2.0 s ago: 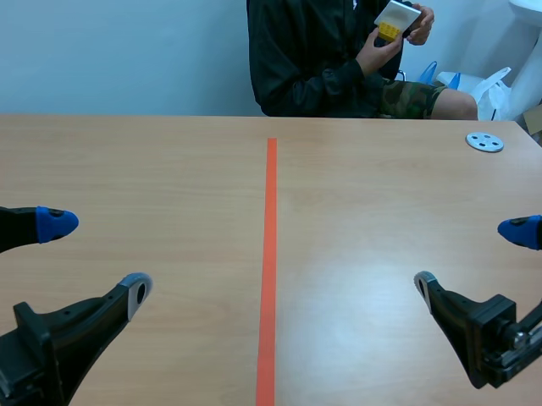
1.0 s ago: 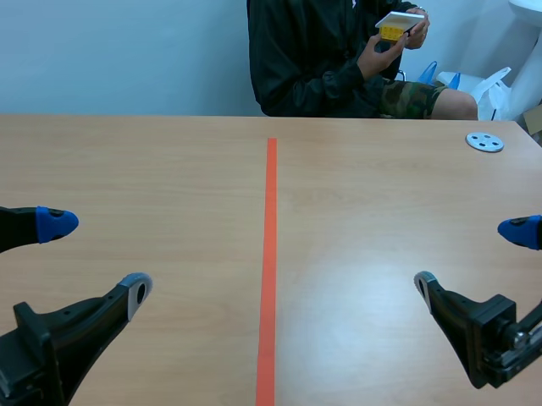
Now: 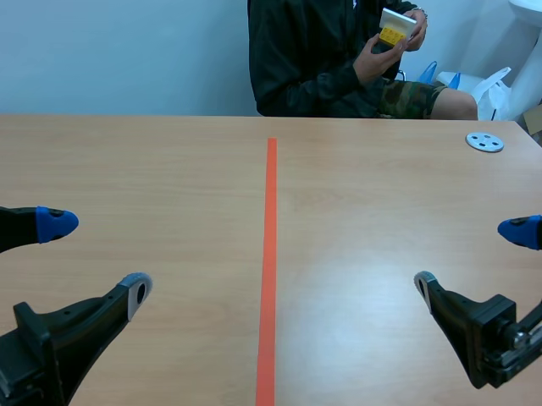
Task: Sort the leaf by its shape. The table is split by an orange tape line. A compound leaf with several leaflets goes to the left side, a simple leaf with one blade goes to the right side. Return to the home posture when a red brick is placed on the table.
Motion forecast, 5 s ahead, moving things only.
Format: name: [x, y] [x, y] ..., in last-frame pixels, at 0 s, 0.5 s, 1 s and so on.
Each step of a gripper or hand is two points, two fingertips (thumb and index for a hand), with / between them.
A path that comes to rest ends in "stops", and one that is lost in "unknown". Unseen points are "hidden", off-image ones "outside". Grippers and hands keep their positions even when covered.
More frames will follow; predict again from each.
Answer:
white card with ginkgo leaf: [396, 26] [319, 125] [259, 271] [269, 297] [268, 297] [268, 297] [268, 297] [268, 297] [268, 297] [269, 298] [216, 250]
hand on the left: [379, 35]/[406, 39] [295, 127]/[308, 140] [275, 258]/[241, 272] [286, 286]/[247, 288] [354, 125]/[366, 135] [382, 107]/[393, 117] [409, 89]/[421, 98] [426, 78]/[437, 87] stops
hand on the right: [406, 14]/[410, 36] [417, 57]/[428, 52] [437, 65]/[449, 67] [438, 68]/[450, 69] [423, 68]/[432, 69] [414, 70]/[424, 79] [406, 72]/[417, 90] [401, 74]/[412, 96] stops
robot's left gripper: [69, 223]/[135, 272] [69, 223]/[135, 272] [69, 223]/[135, 272] [69, 223]/[136, 272] [69, 228]/[136, 278] [76, 224]/[140, 275] [122, 248]/[175, 298] [183, 279]/[226, 330] [242, 274]/[284, 325] [258, 286]/[276, 305] [266, 292]/[267, 292]
robot's right gripper: [424, 283]/[499, 236] [424, 283]/[499, 236] [424, 283]/[499, 236] [424, 283]/[499, 236] [424, 283]/[499, 236] [424, 283]/[499, 236] [424, 283]/[499, 236] [423, 271]/[499, 225] stops

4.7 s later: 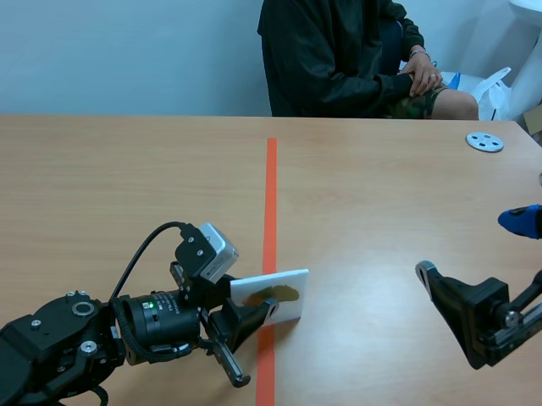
white card with ginkgo leaf: [269, 299] [180, 218] [91, 138] [41, 191] [21, 215] [11, 229] [11, 229] [11, 229] hidden hidden hidden
tall white card with narrow leaf: hidden hidden hidden hidden hidden hidden hidden hidden hidden [425, 28] [385, 31]
hand on the left: [426, 78]/[437, 87] [426, 78]/[437, 87] [426, 78]/[437, 87] [426, 78]/[437, 87] [428, 74]/[439, 83] [430, 70]/[441, 80] [434, 67]/[443, 80] [434, 63]/[442, 73] [426, 56]/[435, 63] [418, 50]/[429, 54] [374, 49]/[387, 54]
hand on the right: [401, 74]/[412, 96] [401, 74]/[412, 96] [401, 74]/[412, 96] [401, 74]/[412, 96] [413, 70]/[424, 88] [430, 70]/[442, 85] outside outside outside [434, 10]/[441, 7] [422, 13]/[423, 23]
robot's left gripper: [264, 292]/[270, 299] [260, 248]/[260, 248] [90, 132]/[91, 132] [30, 193]/[31, 193] [3, 212]/[4, 212] outside/[13, 217] outside/[54, 176] [100, 192]/[147, 238] [136, 245]/[191, 290] [138, 239]/[194, 279] [137, 234]/[194, 274]

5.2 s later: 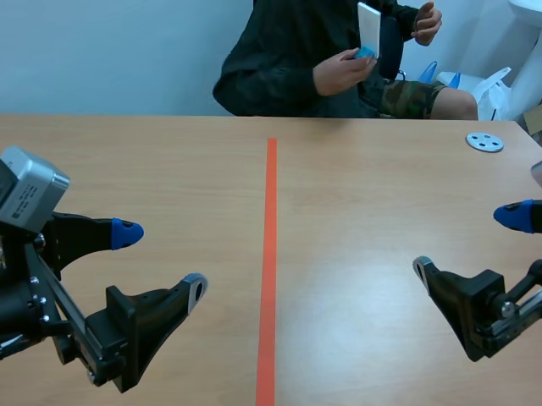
tall white card with narrow leaf: [368, 32] [257, 231] [266, 268] [268, 274] [268, 274] [268, 274] [268, 274] [268, 274] [268, 274] [270, 258] [238, 202]
hand on the left: [358, 50]/[373, 58] [290, 252]/[256, 262] [288, 285]/[252, 287] [285, 209]/[267, 223] [374, 111]/[375, 123] [404, 87]/[410, 98] [414, 81]/[420, 92] [424, 76]/[431, 87] stops
hand on the right: [419, 14]/[414, 32] [423, 47]/[430, 56] [428, 57]/[434, 64] [419, 53]/[427, 61] [442, 43]/[453, 38] outside outside outside outside outside outside
robot's left gripper: [137, 234]/[194, 274] [137, 230]/[194, 270] [137, 230]/[194, 270] [139, 235]/[196, 279] [194, 245]/[246, 302] [210, 258]/[252, 312] [236, 249]/[278, 297] [242, 257]/[271, 289] [254, 263]/[274, 287] [262, 273]/[264, 274] [253, 188]/[253, 189]

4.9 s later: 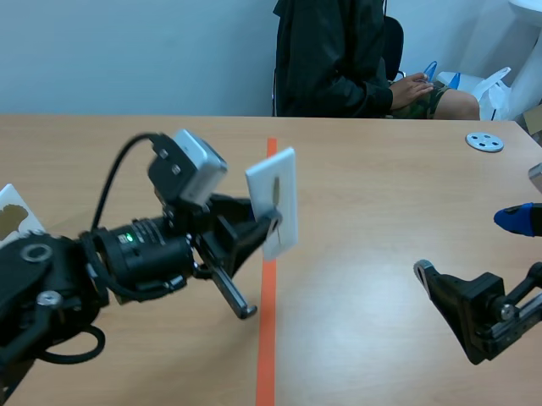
tall white card with narrow leaf: [274, 203] [98, 198] [45, 232] [9, 260] [5, 268] [5, 268] [5, 268] hidden [5, 268] stops
small white card with round leaf: hidden hidden hidden [429, 51] [410, 60] [403, 56] [400, 53] [400, 53] [401, 56] [380, 78] [313, 202]
hand on the left: [426, 75]/[433, 85] [426, 75]/[433, 85] [431, 53]/[437, 63] [420, 52]/[426, 61] [403, 64]/[408, 73] [397, 63]/[404, 71] [396, 61]/[402, 68] [396, 64]/[402, 71] [397, 66]/[401, 74] [373, 90]/[377, 99] [317, 201]/[296, 215]
hand on the right: outside outside outside [420, 33]/[429, 44] [404, 39]/[416, 52] [397, 42]/[412, 53] [389, 48]/[407, 64] [389, 49]/[407, 64] [390, 51]/[408, 68] [390, 48]/[408, 71] [405, 52]/[417, 75]
robot's left gripper: [269, 214]/[270, 214] [103, 206]/[104, 206] [3, 237]/[3, 237] outside outside/[0, 259] outside outside [114, 194]/[173, 245] [143, 242]/[207, 275] stops

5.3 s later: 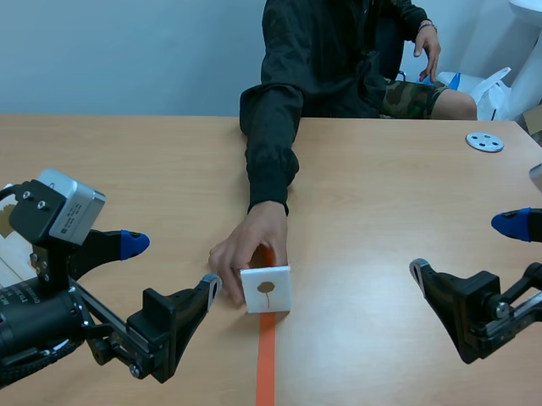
small white card with round leaf: [267, 289] [267, 290] [267, 290] [267, 290] [267, 290] [267, 290] [267, 290] [263, 281] [222, 251] [95, 262] [38, 299]
white card with compound leaf: hidden hidden hidden hidden hidden hidden [411, 64] [419, 30] [399, 36] stops
hand on the left: [281, 279]/[241, 296] [302, 202]/[314, 196] [382, 102]/[398, 105] [405, 84]/[418, 88] [406, 85]/[419, 89] [406, 85]/[419, 89] [405, 86]/[419, 90] stops
hand on the right: [416, 55]/[424, 78] [409, 41]/[412, 69] [441, 33]/[452, 32] outside outside outside [414, 55]/[420, 51] [430, 16]/[435, 23] [411, 20]/[408, 39] stops
robot's left gripper: [144, 243]/[208, 275] [147, 244]/[210, 277] [180, 257]/[235, 298] [225, 263]/[271, 310] [231, 267]/[273, 312] [260, 274]/[286, 301] [264, 273]/[274, 282] [266, 274]/[267, 274] [225, 233]/[226, 233] [88, 236]/[88, 236] [26, 285]/[27, 285]

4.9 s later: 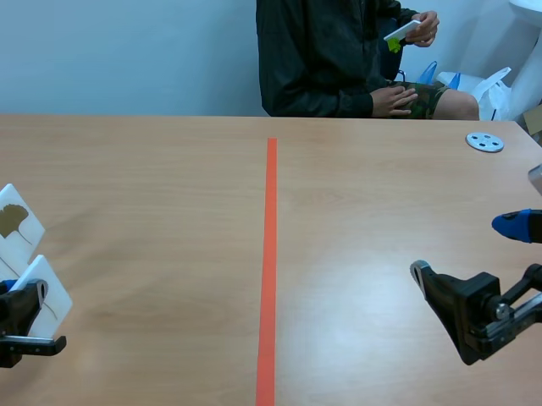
white card with compound leaf: [401, 33] [401, 34] [400, 36] [400, 36] [400, 36] [396, 40] [392, 42] [391, 44] [362, 83] [264, 234] [268, 286]
hand on the left: [403, 87]/[415, 90] [403, 87]/[415, 90] [403, 87]/[415, 90] [403, 87]/[415, 90] [403, 87]/[415, 90] [392, 61]/[404, 63] [384, 52]/[396, 53] [380, 54]/[393, 55] [356, 91]/[364, 100] [277, 228]/[245, 257] [283, 275]/[235, 304]
hand on the right: [414, 18]/[408, 38] [413, 19]/[408, 38] [412, 19]/[407, 39] [412, 20]/[407, 40] [412, 20]/[407, 40] [409, 27]/[404, 45] [407, 30]/[401, 47] [406, 31]/[406, 46] [409, 36]/[418, 42] [407, 63]/[416, 56] [417, 70]/[425, 64]
robot's left gripper: [30, 283]/[30, 283] [23, 287]/[24, 287] [14, 290]/[33, 287] outside outside [65, 168]/[137, 208] [138, 198]/[210, 235] [144, 238]/[209, 268] stops
robot's right gripper: [419, 271]/[493, 230] [419, 271]/[493, 230] [419, 271]/[493, 230] [419, 272]/[493, 231] [419, 273]/[493, 231] [419, 272]/[493, 231] [419, 272]/[493, 231] [419, 272]/[493, 231] [419, 272]/[493, 231] [419, 272]/[493, 231] [418, 256]/[493, 215]

